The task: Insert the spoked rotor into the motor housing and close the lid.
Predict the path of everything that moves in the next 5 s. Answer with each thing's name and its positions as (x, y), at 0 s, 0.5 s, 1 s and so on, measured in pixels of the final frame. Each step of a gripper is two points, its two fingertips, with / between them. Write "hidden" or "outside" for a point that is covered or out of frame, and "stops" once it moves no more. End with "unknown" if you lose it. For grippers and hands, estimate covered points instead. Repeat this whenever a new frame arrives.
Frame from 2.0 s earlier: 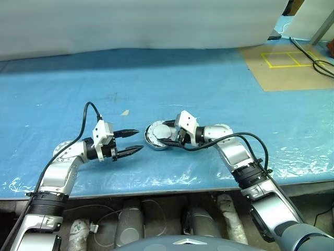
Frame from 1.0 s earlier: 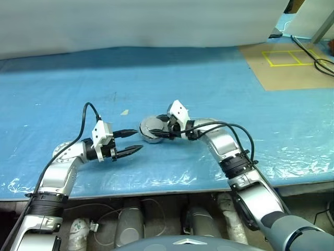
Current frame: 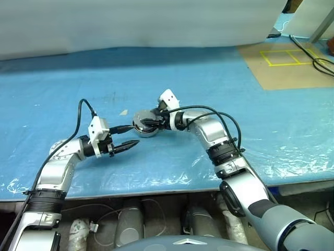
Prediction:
silver motor housing: (146, 124) (143, 122) (146, 123) (165, 126) (181, 118) (177, 113) (171, 108) (171, 108) (169, 107) stops
round grey motor lid: (146, 120) (143, 119) (147, 120) (174, 130) (189, 139) (185, 125) (181, 106) (181, 106) (180, 105) stops
left gripper: (134, 127)/(140, 141) (131, 122)/(137, 135) (130, 122)/(137, 135) (129, 119)/(135, 131) (131, 119)/(137, 131) (132, 120)/(138, 132) (133, 121)/(140, 133) stops
right gripper: (149, 110)/(140, 121) (146, 110)/(137, 121) (150, 112)/(142, 124) (176, 121)/(172, 136) (186, 127)/(181, 139) (181, 108)/(175, 119) (180, 91)/(174, 103) (191, 119)/(188, 132) (167, 121)/(163, 134) (165, 113)/(157, 124) (169, 109)/(161, 120)

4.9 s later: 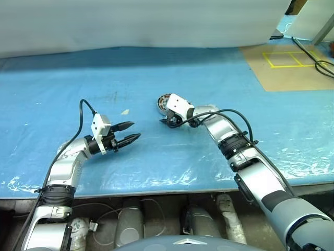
silver motor housing: (169, 105) (165, 105) (171, 108) (173, 117) (175, 116) (175, 116) stops
round grey motor lid: (180, 103) (180, 103) (185, 102) (186, 113) (189, 112) (190, 108) (191, 104) (193, 102) stops
right gripper: (168, 109)/(159, 120) (171, 108)/(168, 121) (176, 115)/(173, 126) (182, 140)/(181, 143) (200, 114)/(198, 117) (185, 111)/(183, 114) (170, 107)/(167, 110) (164, 83)/(161, 85) (192, 67)/(188, 74) (202, 80)/(199, 97) (193, 90)/(194, 109)

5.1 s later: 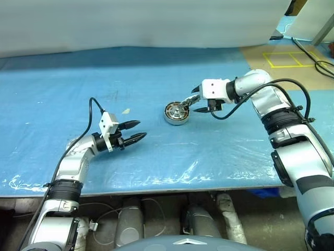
silver motor housing: (176, 113) (175, 113) (176, 113) (173, 110) (176, 109) (186, 113) (192, 109) (188, 105) (182, 116) (188, 115) (188, 115)
round grey motor lid: (192, 100) (190, 99) (190, 99) (186, 96) (188, 95) (199, 96) (203, 91) (198, 85) (195, 102) (198, 98) (198, 100)
right gripper: (191, 92)/(193, 110) (187, 95)/(188, 100) (189, 95)/(190, 98) (185, 92)/(185, 95) (187, 91)/(188, 94) (197, 92)/(198, 96) (201, 87)/(202, 91) (195, 80)/(196, 84) (194, 97)/(194, 100) (193, 94)/(192, 98) (192, 104)/(189, 108)

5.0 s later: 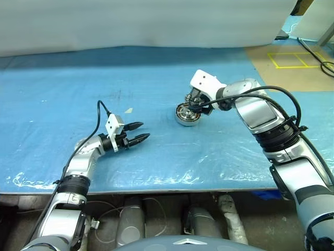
right gripper: (192, 104)/(189, 108) (209, 68)/(197, 83) (227, 92)/(228, 100) (218, 91)/(222, 98) (202, 100)/(200, 104) (218, 81)/(219, 84) (214, 94)/(215, 97) (206, 104)/(207, 106) (189, 119)/(188, 122) (207, 89)/(208, 92) (206, 99)/(207, 101)

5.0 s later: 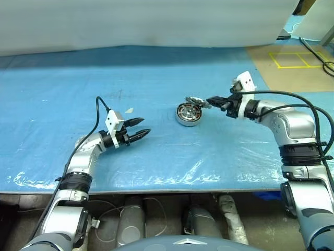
silver motor housing: (189, 115) (189, 115) (188, 115) (188, 115) (188, 115) (188, 115) (186, 114) (183, 114) (178, 115) stops
round grey motor lid: (198, 102) (193, 108) (191, 112) (191, 112) (190, 112) (190, 112) (187, 112) (183, 110) (179, 113) (179, 111) (179, 110)
right gripper: (206, 99)/(207, 101) (196, 110)/(196, 112) (187, 119)/(186, 122) (188, 111)/(185, 115) (196, 99)/(187, 107) (196, 101)/(182, 116) (193, 103)/(181, 116) (189, 102)/(177, 113) (184, 105)/(173, 114) (184, 102)/(172, 111) (183, 102)/(171, 109)

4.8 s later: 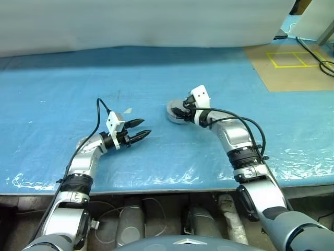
silver motor housing: (178, 112) (179, 114) (177, 115) (175, 115) (175, 116) (175, 117) (176, 118) (175, 120) (173, 134) (173, 138) (173, 137)
round grey motor lid: (178, 110) (179, 109) (177, 110) (176, 111) (176, 112) (176, 114) (176, 115) (176, 117) (174, 130) (173, 134) (173, 133)
right gripper: (183, 102)/(171, 109) (184, 101)/(171, 108) (182, 103)/(170, 110) (180, 104)/(169, 111) (180, 105)/(168, 113) (180, 107)/(168, 115) (181, 107)/(169, 116) (179, 109)/(168, 119) (176, 120)/(168, 133) (175, 123)/(168, 137) (175, 123)/(168, 136)

